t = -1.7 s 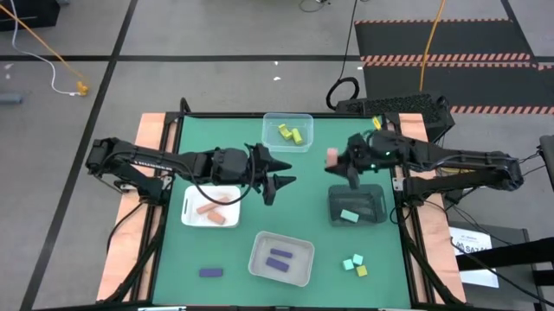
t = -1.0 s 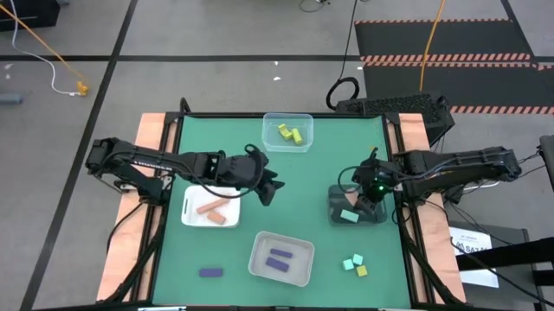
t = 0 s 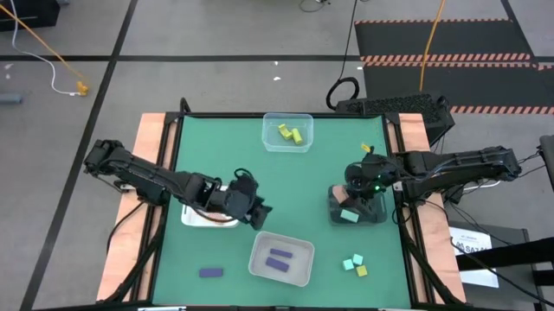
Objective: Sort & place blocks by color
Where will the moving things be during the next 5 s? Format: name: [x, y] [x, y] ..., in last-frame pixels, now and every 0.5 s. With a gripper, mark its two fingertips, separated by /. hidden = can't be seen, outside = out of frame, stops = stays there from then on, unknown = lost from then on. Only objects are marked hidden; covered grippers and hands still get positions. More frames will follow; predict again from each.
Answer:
thick pink block: [340, 194] [317, 187] [302, 182] [299, 179] [294, 178] [246, 195] hidden hidden hidden hidden hidden
robot's left gripper: [265, 199]/[273, 207] [287, 163]/[293, 173] [295, 170]/[300, 183] [303, 173]/[307, 185] [304, 174]/[307, 181] [258, 183]/[262, 189] [215, 203]/[220, 209] [208, 204]/[219, 212] stops
robot's right gripper: [340, 206]/[340, 201] [310, 197]/[308, 192] [293, 194]/[292, 188] [292, 193]/[290, 187] [300, 202]/[297, 188] [350, 232]/[351, 224] [354, 235]/[356, 224] [355, 241]/[358, 232] [368, 261]/[365, 247] [358, 266]/[356, 252] [356, 268]/[355, 255]

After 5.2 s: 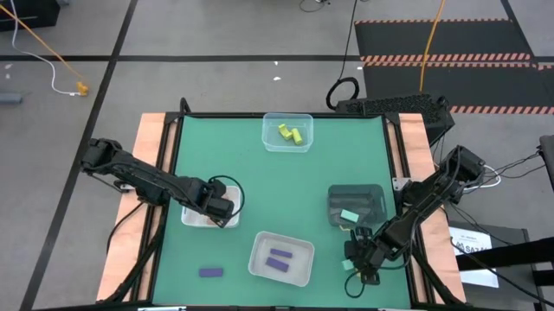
teal cube: hidden hidden [333, 213] [325, 200] [323, 182] [351, 192] hidden [350, 199] stops
robot's left gripper: [208, 203]/[219, 211] [216, 205]/[226, 214] [224, 203]/[235, 211] [239, 206]/[249, 215] [242, 209]/[251, 216] [256, 199]/[263, 206] [270, 186]/[276, 192] [271, 185]/[277, 191] [271, 185]/[277, 191] [271, 190]/[276, 196] [267, 211]/[270, 220]
robot's right gripper: [356, 267]/[356, 260] [362, 272]/[361, 265] [338, 224]/[337, 217] [323, 204]/[322, 196] [323, 186]/[323, 178] [348, 197]/[350, 192] [356, 203]/[359, 199] [354, 205]/[360, 198] [366, 231]/[365, 221] [351, 251]/[348, 241] [352, 272]/[350, 262]

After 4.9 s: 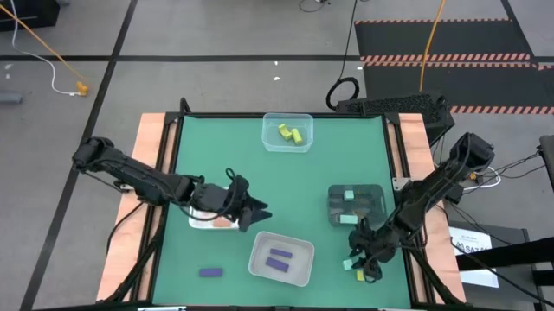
teal cube: [348, 264] [346, 269] [346, 269] [346, 267] [345, 266] [327, 238] [300, 181] [306, 168] [332, 199] hidden hidden
robot's left gripper: [268, 206]/[272, 215] [264, 218]/[267, 228] [264, 218]/[267, 227] [263, 218]/[267, 228] [263, 218]/[267, 228] [264, 212]/[269, 220] [269, 203]/[273, 211] [273, 185]/[277, 194] [268, 221]/[269, 229] [223, 269]/[224, 281] [206, 267]/[204, 282]
robot's right gripper: [352, 269]/[350, 259] [341, 282]/[337, 269] [345, 278]/[340, 263] [345, 277]/[340, 262] [344, 272]/[342, 265] [329, 246]/[329, 239] [301, 179]/[303, 172] [302, 170]/[303, 163] [328, 200]/[330, 195] [361, 218]/[364, 212] [356, 215]/[362, 206]

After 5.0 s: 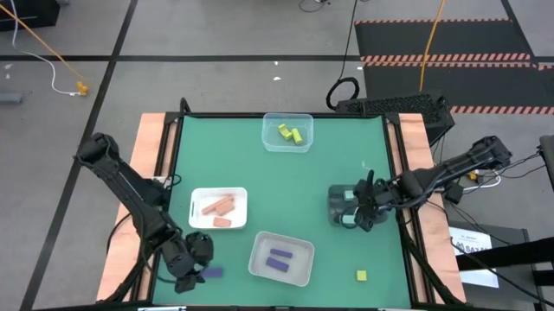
purple block: [210, 272] [210, 272] [211, 269] [224, 258] [257, 234] [270, 193] [274, 180] [276, 207] [272, 245] [273, 259] [276, 262]
robot's left gripper: [206, 267]/[204, 282] [210, 263]/[208, 279] [210, 261]/[211, 272] [222, 265]/[223, 271] [257, 240]/[258, 247] [273, 184]/[274, 191] [275, 175]/[277, 183] [282, 208]/[281, 214] [269, 249]/[268, 255] [272, 262]/[272, 269] [279, 256]/[280, 265]
robot's right gripper: [356, 215]/[362, 206] [354, 216]/[362, 204] [353, 216]/[362, 204] [353, 216]/[362, 204] [348, 208]/[357, 196] [329, 204]/[336, 190] [317, 206]/[321, 190] [319, 213]/[321, 198] [331, 245]/[330, 230] [348, 281]/[350, 268] [363, 287]/[366, 272]

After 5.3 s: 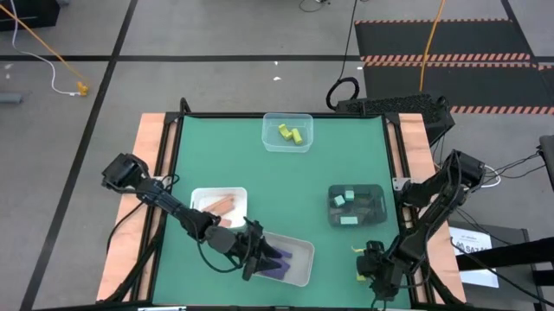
robot's right gripper: [370, 290]/[368, 272] [366, 288]/[364, 275] [359, 288]/[354, 274] [350, 297]/[345, 283] [337, 293]/[335, 279] [356, 287]/[355, 275] [336, 271]/[333, 257] [355, 262]/[349, 248] [368, 288]/[358, 276] [365, 283]/[355, 273] [365, 278]/[361, 273]

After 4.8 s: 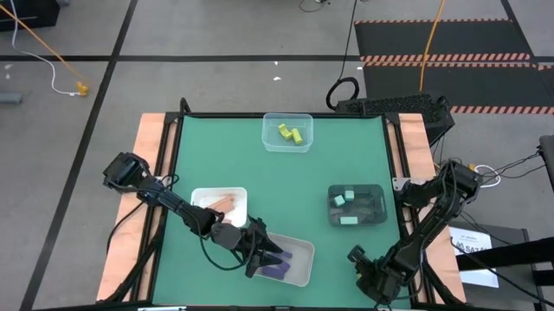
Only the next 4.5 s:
yellow cube: [363, 276] [362, 268] [338, 178] [321, 148] [309, 130] [295, 129] [294, 136] [301, 146] stops
robot's left gripper: [283, 252]/[282, 262] [284, 250]/[284, 259] [292, 226]/[293, 234] [301, 188]/[303, 195] [300, 158]/[302, 164] [298, 148]/[301, 154] [291, 121]/[294, 128] [276, 105]/[279, 114] [230, 111]/[235, 120] [222, 106]/[227, 116]
robot's right gripper: [366, 281]/[358, 274] [364, 275]/[359, 269] [335, 184]/[339, 177] [319, 151]/[322, 145] [306, 132]/[308, 126] [290, 127]/[292, 122] [290, 123]/[297, 113] [300, 110]/[309, 99] [323, 120]/[333, 109] [328, 126]/[339, 117]

